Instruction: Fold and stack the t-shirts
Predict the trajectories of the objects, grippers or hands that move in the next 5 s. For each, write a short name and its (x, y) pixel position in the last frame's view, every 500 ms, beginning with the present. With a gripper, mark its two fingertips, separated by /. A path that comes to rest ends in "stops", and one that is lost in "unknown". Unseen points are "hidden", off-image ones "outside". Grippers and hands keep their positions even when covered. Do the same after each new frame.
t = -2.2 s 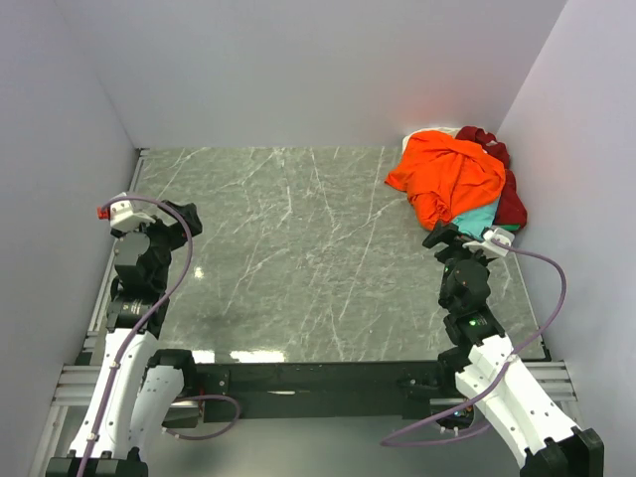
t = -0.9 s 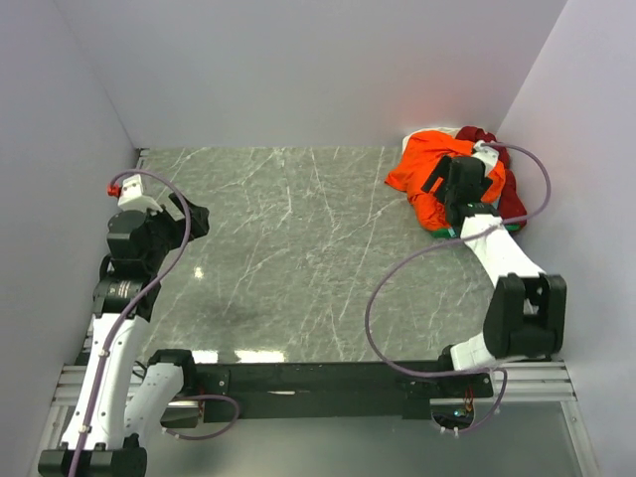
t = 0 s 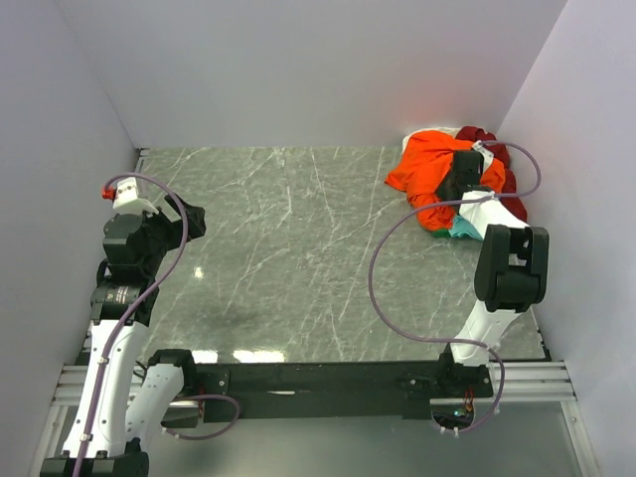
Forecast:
orange t-shirt: (445, 176) (439, 180) (416, 190) (343, 199) (331, 241) (331, 241) (331, 241) (331, 241) (331, 241) (333, 241) (309, 221)
robot's left gripper: (169, 220)/(201, 208) (169, 221)/(201, 208) (165, 221)/(198, 208) (157, 222)/(190, 207) (171, 227)/(200, 211) (247, 234)/(273, 225) (286, 233)/(305, 226) (297, 231)/(317, 225) (308, 233)/(314, 231) (300, 226)/(300, 226) (264, 185)/(264, 185)
robot's right gripper: (444, 192)/(444, 192) (461, 154)/(461, 154) (424, 133)/(424, 133) (364, 128)/(384, 128) (358, 218)/(378, 223) (365, 222)/(385, 227) (362, 232)/(381, 236) (359, 237)/(377, 240) (364, 239)/(370, 240) (372, 229)/(372, 229) (401, 185)/(401, 185)

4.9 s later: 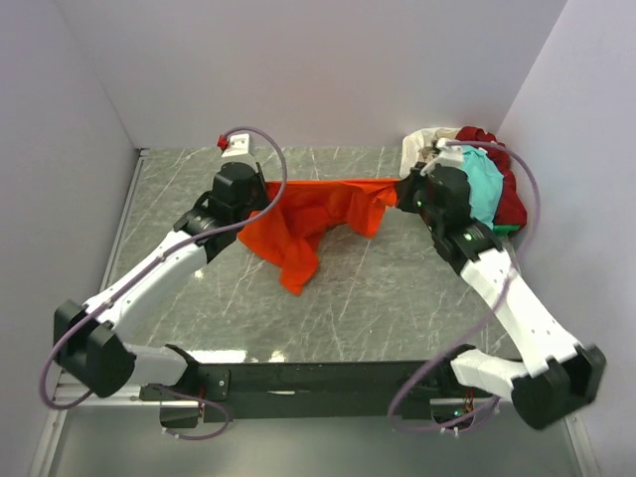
orange t-shirt: (308, 219) (314, 232) (324, 233) (324, 234) (323, 224) (319, 186) (318, 226) (327, 232) stops
robot's left gripper: (265, 185)/(265, 185) (263, 202)/(263, 202) (229, 230)/(253, 224) (250, 239)/(270, 234) (260, 218)/(260, 218) (220, 126)/(220, 126) (201, 252)/(224, 236) (225, 243)/(234, 238) (234, 246)/(242, 242) (239, 248)/(240, 248) (228, 229)/(228, 229)
robot's right gripper: (398, 184)/(398, 184) (398, 205)/(398, 205) (427, 216)/(427, 216) (422, 225)/(422, 225) (414, 210)/(414, 210) (418, 133)/(418, 133) (401, 223)/(421, 229) (396, 225)/(415, 230) (396, 225)/(415, 230) (396, 224)/(415, 230) (396, 238)/(414, 243)

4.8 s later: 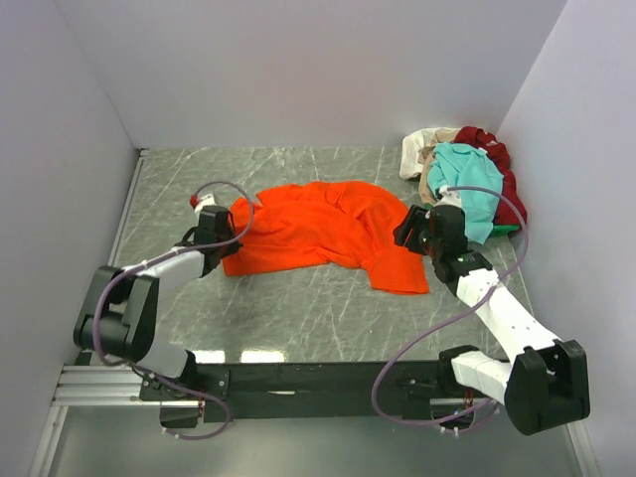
orange t-shirt: (327, 232) (323, 229) (319, 230) (319, 230) (319, 230) (311, 223) (299, 207) (296, 210) (311, 241) (307, 206) (304, 186)
robot's left gripper: (236, 242)/(236, 242) (205, 222)/(205, 222) (199, 223)/(199, 223) (198, 223)/(198, 223) (199, 222)/(199, 222) (199, 222)/(199, 222) (180, 178)/(180, 178) (120, 161)/(120, 161) (147, 145)/(147, 145) (161, 159)/(161, 159) (107, 165)/(107, 165)
robot's right gripper: (394, 232)/(413, 237) (395, 256)/(411, 261) (380, 283)/(394, 286) (382, 296)/(395, 299) (385, 300)/(387, 300) (382, 273)/(382, 273) (394, 175)/(394, 175) (472, 137)/(472, 137) (437, 71)/(437, 71) (395, 97)/(395, 97) (479, 93)/(479, 93)

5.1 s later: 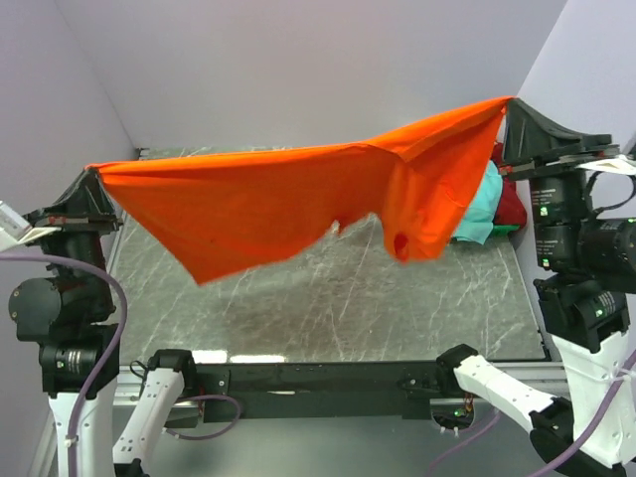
orange t-shirt: (306, 192) (308, 238) (294, 269) (292, 266) (292, 266) (292, 266) (291, 262) (291, 255) (291, 249) stops
robot's left gripper: (91, 165)/(91, 165) (154, 151)/(154, 151) (172, 196)/(197, 179) (186, 226)/(211, 209) (191, 245)/(215, 227) (192, 248)/(216, 230) (194, 235)/(217, 218) (198, 218)/(219, 202) (201, 214)/(224, 199) (189, 232)/(215, 216) (195, 256)/(221, 241)
robot's right gripper: (504, 92)/(504, 92) (402, 58)/(402, 58) (361, 160)/(386, 160) (360, 192)/(384, 194) (351, 220)/(372, 223) (347, 228)/(365, 231) (351, 224)/(368, 228) (356, 212)/(373, 218) (358, 209)/(375, 214) (347, 224)/(365, 226) (347, 245)/(365, 248)

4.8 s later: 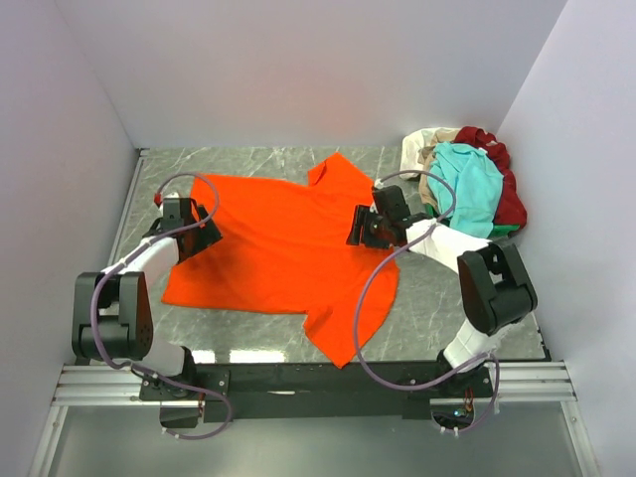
orange t-shirt: (291, 249) (291, 246) (293, 238) (294, 232) stops
robot's left gripper: (191, 253)/(217, 237) (196, 249)/(222, 234) (198, 233)/(224, 219) (198, 226)/(225, 213) (157, 262)/(181, 242) (163, 266)/(173, 257) (167, 267)/(174, 260) (167, 270)/(174, 263) (169, 272)/(173, 268) (170, 273)/(174, 269) (176, 266)/(176, 266)
robot's right gripper: (348, 242)/(366, 244) (347, 239)/(365, 243) (358, 224)/(375, 229) (363, 219)/(380, 224) (371, 208)/(389, 213) (380, 212)/(397, 218) (380, 213)/(396, 218) (380, 213)/(396, 218) (381, 212)/(397, 218) (381, 212)/(397, 218) (373, 216)/(388, 221)

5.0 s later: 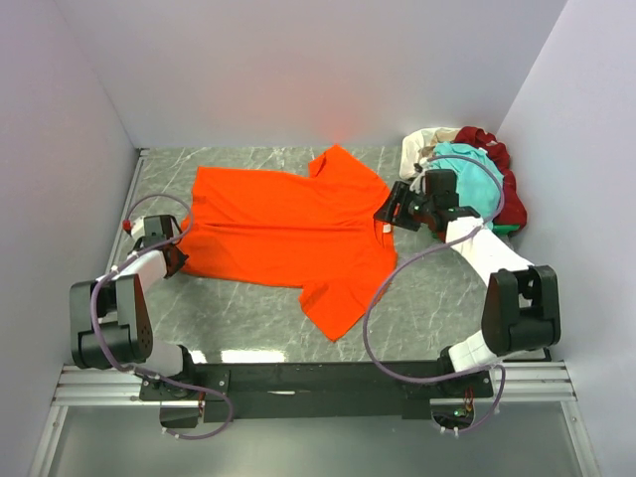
robot's left gripper: (176, 266)/(176, 266) (180, 251)/(180, 251) (185, 252)/(185, 252) (184, 251)/(184, 251) (185, 251)/(185, 251) (184, 253)/(184, 253) (180, 257)/(180, 257) (175, 258)/(175, 258) (184, 262)/(184, 262) (184, 236)/(184, 236) (184, 224)/(184, 224)
robot's right gripper: (373, 216)/(388, 221) (329, 256)/(344, 254) (332, 335)/(347, 331) (327, 349)/(343, 344) (328, 341)/(342, 338) (337, 340)/(337, 340) (345, 350)/(345, 350) (355, 354)/(355, 354) (352, 303)/(352, 303) (346, 245)/(346, 245) (354, 217)/(354, 217)

